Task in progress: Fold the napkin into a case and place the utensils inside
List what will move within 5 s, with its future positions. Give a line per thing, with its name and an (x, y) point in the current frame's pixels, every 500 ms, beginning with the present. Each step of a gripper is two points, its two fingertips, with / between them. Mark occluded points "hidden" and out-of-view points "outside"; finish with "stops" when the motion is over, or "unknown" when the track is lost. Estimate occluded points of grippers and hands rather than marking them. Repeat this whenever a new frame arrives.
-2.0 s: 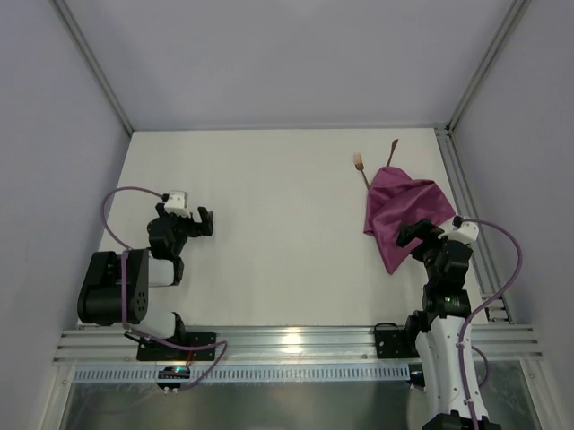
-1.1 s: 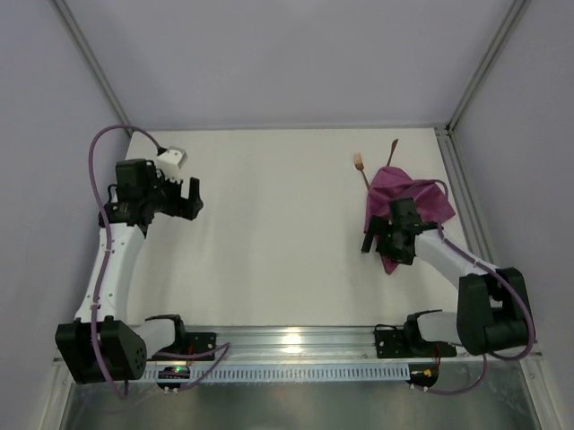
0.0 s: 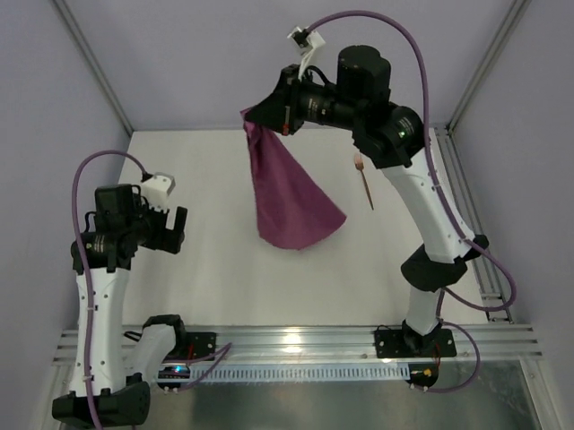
purple cloth napkin: (287, 197) (268, 211) (249, 226) (241, 232) (241, 232) (241, 233) (241, 233) (238, 226) (242, 192) (254, 207) (250, 172)
robot's left gripper: (151, 227)/(183, 236) (146, 215)/(179, 224) (178, 225)/(195, 230) (202, 194)/(216, 197) (208, 196)/(216, 198) (209, 203)/(214, 204) (210, 205)/(210, 205) (201, 180)/(201, 180) (145, 147)/(145, 147) (156, 169)/(156, 169) (137, 89)/(137, 89)
robot's right gripper: (246, 116)/(246, 116) (281, 151)/(281, 151) (316, 246)/(316, 246) (314, 246)/(314, 246) (314, 246)/(314, 246) (314, 246)/(314, 246) (314, 246)/(314, 246) (312, 224)/(312, 224) (334, 191)/(334, 191) (319, 190)/(319, 190) (307, 69)/(307, 69)

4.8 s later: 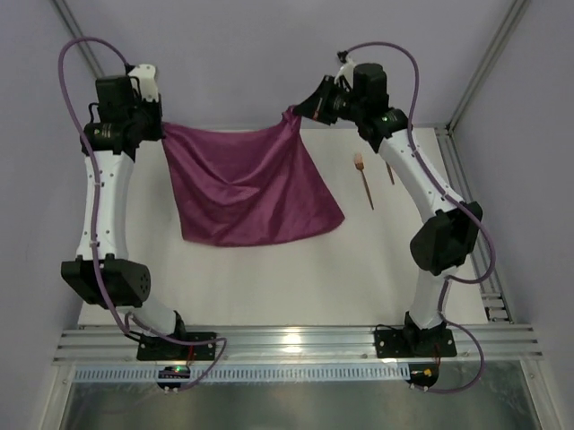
purple cloth napkin: (248, 187) (252, 144) (257, 174) (260, 193) (259, 194) (260, 194) (259, 197) (250, 209) (242, 209) (247, 168) (258, 150)
robot's left gripper: (162, 126)/(162, 126) (161, 131)/(161, 131) (197, 246)/(197, 246) (194, 246)/(194, 246) (194, 249)/(194, 249) (194, 250)/(194, 250) (184, 246)/(184, 246) (148, 197)/(148, 197) (115, 181)/(115, 181) (112, 100)/(112, 100) (167, 184)/(167, 184)
robot's right gripper: (294, 111)/(294, 111) (319, 113)/(319, 113) (321, 238)/(325, 241) (338, 231)/(353, 233) (318, 244)/(334, 243) (327, 244)/(330, 244) (344, 239)/(344, 239) (349, 209)/(349, 209) (345, 181)/(345, 181) (326, 65)/(326, 65) (336, 169)/(336, 169)

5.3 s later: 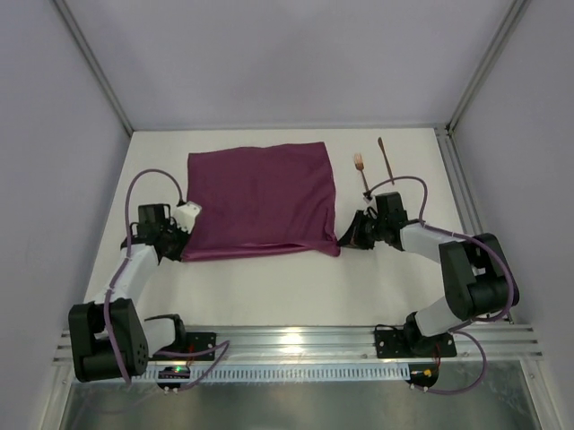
purple cloth napkin: (262, 202) (261, 212) (261, 213) (261, 213) (261, 213) (260, 213) (259, 214) (255, 220) (245, 232) (243, 228) (243, 220)
robot's left gripper: (183, 250)/(183, 250) (178, 257)/(178, 257) (179, 260)/(179, 260) (179, 259)/(179, 259) (178, 257)/(178, 257) (178, 258)/(178, 258) (177, 258)/(177, 258) (168, 253)/(168, 253) (153, 251)/(153, 251) (161, 216)/(161, 216) (166, 197)/(166, 197)
robot's right gripper: (338, 244)/(338, 244) (343, 256)/(350, 258) (348, 256)/(359, 256) (335, 251)/(343, 237) (340, 281)/(340, 266) (338, 280)/(337, 265) (335, 267)/(335, 267) (341, 270)/(341, 270) (331, 255)/(331, 255) (314, 208)/(314, 208) (309, 190)/(309, 190)

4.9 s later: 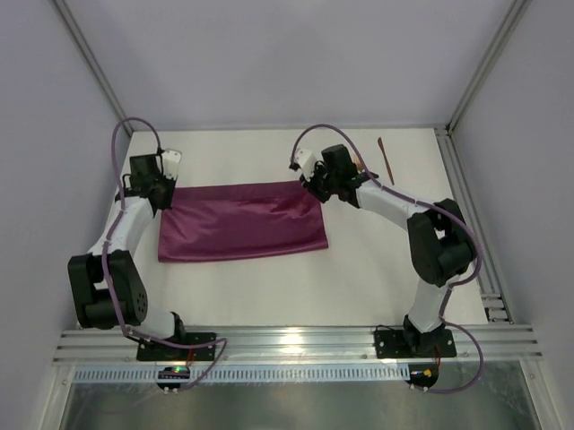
robot's left gripper: (165, 200)/(165, 200) (169, 194)/(169, 194) (170, 185)/(170, 185) (174, 189)/(174, 189) (173, 190)/(173, 190) (172, 192)/(172, 192) (172, 193)/(172, 193) (168, 192)/(176, 194) (165, 189)/(170, 190) (172, 246)/(176, 248) (168, 246)/(173, 247)
robot's right gripper: (309, 192)/(309, 192) (313, 179)/(313, 179) (315, 176)/(315, 176) (314, 177)/(314, 177) (313, 176)/(313, 176) (314, 179)/(314, 179) (313, 176)/(313, 176) (310, 173)/(315, 168) (321, 182)/(324, 180) (320, 231)/(320, 231) (328, 236)/(328, 236)

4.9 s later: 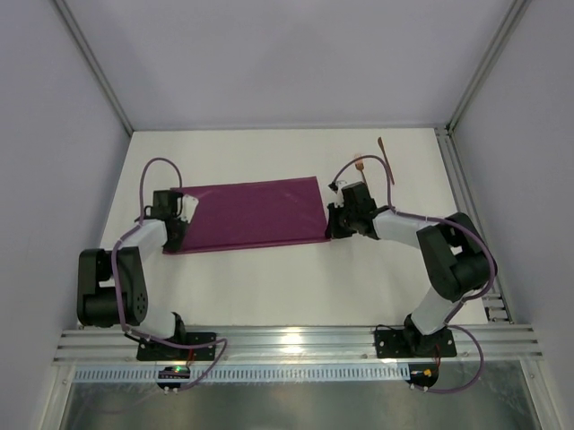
purple cloth napkin: (247, 216) (252, 219) (251, 218) (255, 219) (265, 225) (271, 229) stops
robot's left gripper: (169, 245)/(173, 246) (166, 236)/(175, 240) (171, 255)/(181, 260) (177, 254)/(186, 259) (188, 247)/(197, 254) (185, 248)/(194, 252) (179, 252)/(185, 255) (178, 250)/(184, 254) stops
robot's right gripper: (327, 235)/(327, 235) (331, 236)/(335, 236) (332, 243)/(339, 242) (335, 242)/(335, 242) (348, 258)/(348, 258) (351, 242)/(356, 242) (273, 255)/(273, 255) (286, 262)/(286, 262) (328, 266)/(328, 266) (353, 264)/(355, 264) (345, 267)/(351, 268)

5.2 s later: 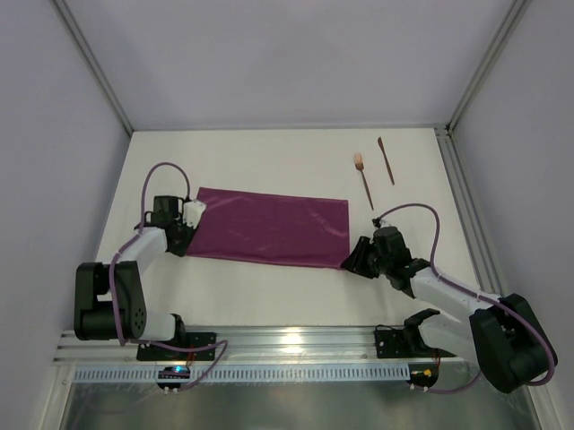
purple cloth napkin: (271, 229) (271, 230) (271, 229) (256, 229) (241, 228) (236, 228) (233, 229) (231, 230) stops
robot's left gripper: (177, 247)/(183, 250) (177, 249)/(184, 252) (179, 239)/(188, 243) (183, 251)/(189, 253) (180, 255)/(186, 257) (183, 258)/(186, 258) (183, 258)/(185, 258) (183, 258)/(184, 258) (183, 258)/(184, 258) (176, 258)/(181, 259) (172, 248)/(180, 250)
robot's right gripper: (342, 266)/(348, 268) (344, 268)/(344, 268) (351, 258)/(351, 258) (306, 231)/(306, 231) (231, 241)/(231, 241) (208, 243)/(208, 243) (201, 257)/(201, 257) (197, 255)/(197, 255) (192, 254)/(193, 253) (191, 256)/(198, 252) (203, 245)/(211, 238)

